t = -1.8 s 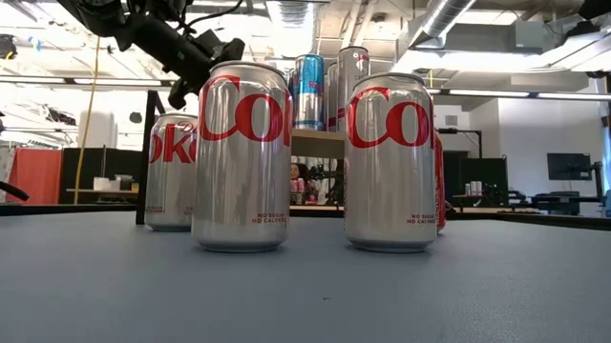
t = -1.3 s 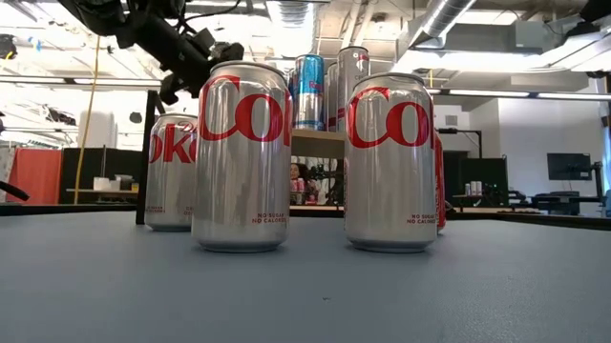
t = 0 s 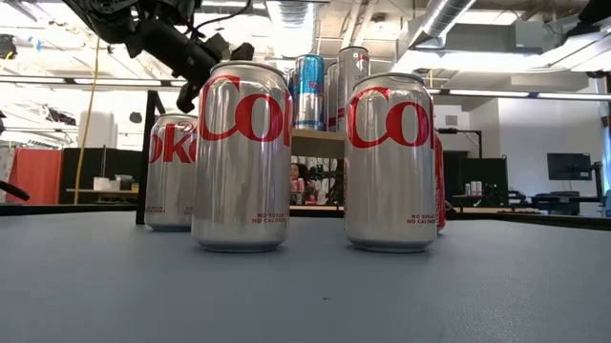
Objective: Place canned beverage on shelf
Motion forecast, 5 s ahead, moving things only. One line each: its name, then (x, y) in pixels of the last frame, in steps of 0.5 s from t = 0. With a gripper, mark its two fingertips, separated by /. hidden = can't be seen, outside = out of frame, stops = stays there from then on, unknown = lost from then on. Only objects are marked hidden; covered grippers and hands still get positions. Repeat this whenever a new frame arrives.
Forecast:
red Fanta can: (415, 178) (415, 178) (415, 178) (415, 178) (413, 178) (399, 175) (327, 183) (314, 200) stops
robot's left gripper: (252, 94)/(252, 94) (250, 28)/(250, 28) outside outside outside outside outside outside outside outside outside
robot's right gripper: outside/(589, 22) outside/(577, 26) outside/(581, 31) (519, 54)/(519, 64) (485, 155)/(482, 135) (431, 177)/(428, 161) (422, 142)/(411, 137) (392, 48)/(380, 64) (327, 92)/(307, 102) (305, 159)/(288, 167) (304, 186)/(289, 193)

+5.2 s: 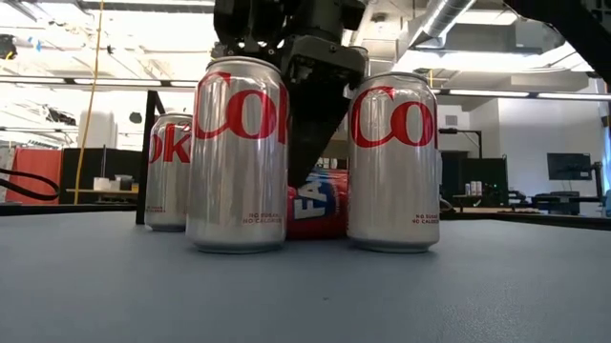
red Fanta can: (311, 203) (327, 203) (319, 63) (379, 21) hidden hidden hidden hidden hidden hidden hidden
silver Diet Coke can: (393, 163) (410, 160) (385, 162) stops
robot's right gripper: (313, 206)/(298, 211) (321, 211)/(306, 210) (308, 55)/(299, 75) outside/(369, 21) outside outside outside outside outside outside outside

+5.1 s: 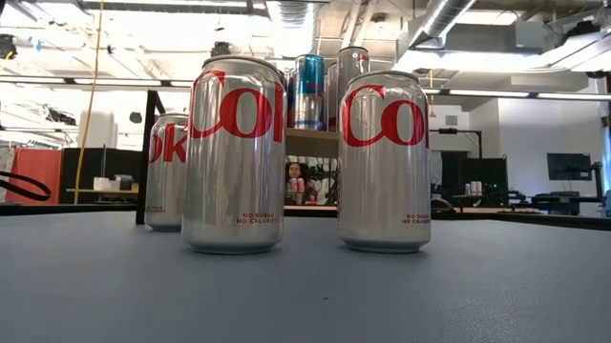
red Fanta can: hidden hidden hidden hidden hidden hidden hidden hidden (291, 29) (283, 45) (273, 64)
robot's left gripper: outside outside outside outside outside outside outside outside outside (271, 44)/(281, 18) (279, 58)/(291, 37)

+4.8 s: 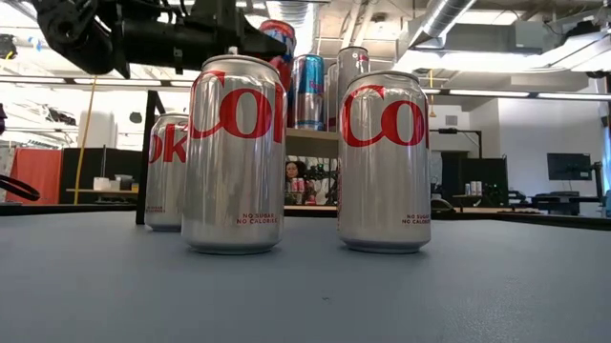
red Fanta can: (274, 62) (271, 67) (266, 66) (270, 77) (273, 85) (273, 88) (270, 89) (267, 91) (272, 90) (277, 90) (284, 89)
wooden shelf with black frame: (277, 152) (277, 152) (277, 152) (277, 152) (277, 152) (277, 152) (277, 152) (277, 152) (281, 152) (285, 151) (289, 151)
blue Red Bull can: (308, 92) (308, 92) (308, 92) (308, 92) (308, 92) (308, 92) (308, 92) (308, 92) (312, 92) (316, 92) (321, 91)
robot's left gripper: (276, 57)/(287, 36) (273, 62)/(285, 43) (269, 60)/(279, 40) (272, 77)/(285, 60) (275, 83)/(290, 64) (271, 90)/(289, 71) (257, 93)/(274, 74) (239, 93)/(256, 73) (211, 85)/(237, 74) (224, 89)/(246, 64) (222, 67)/(238, 34)

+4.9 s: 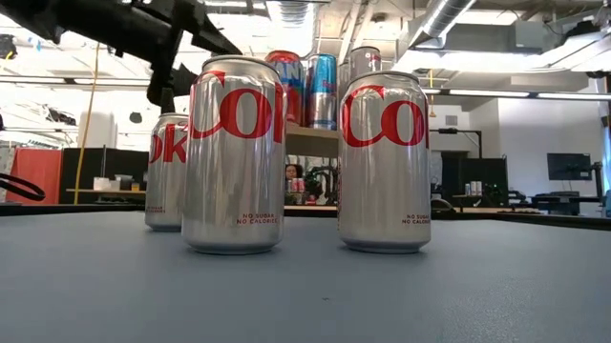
robot's left gripper: (228, 77)/(245, 45) (210, 48)/(219, 8) (231, 36)/(234, 23) (273, 42)/(273, 42) (273, 75)/(273, 75) (275, 78)/(275, 78) (279, 77)/(279, 77) (284, 70)/(284, 70) (275, 65)/(275, 65) (277, 73)/(277, 73) outside

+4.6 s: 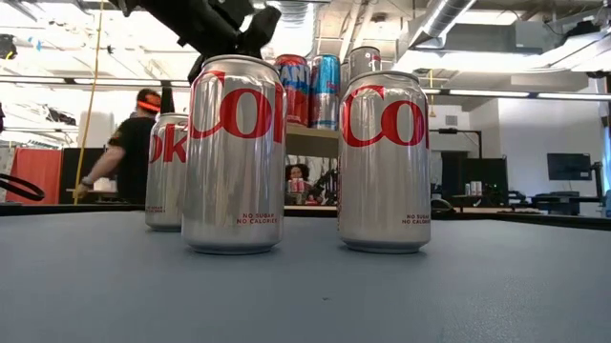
robot's left gripper: (279, 74)/(279, 74) outside outside outside outside outside outside (211, 54)/(205, 40) (228, 72)/(212, 64) (216, 100)/(203, 97) (206, 125)/(192, 127)

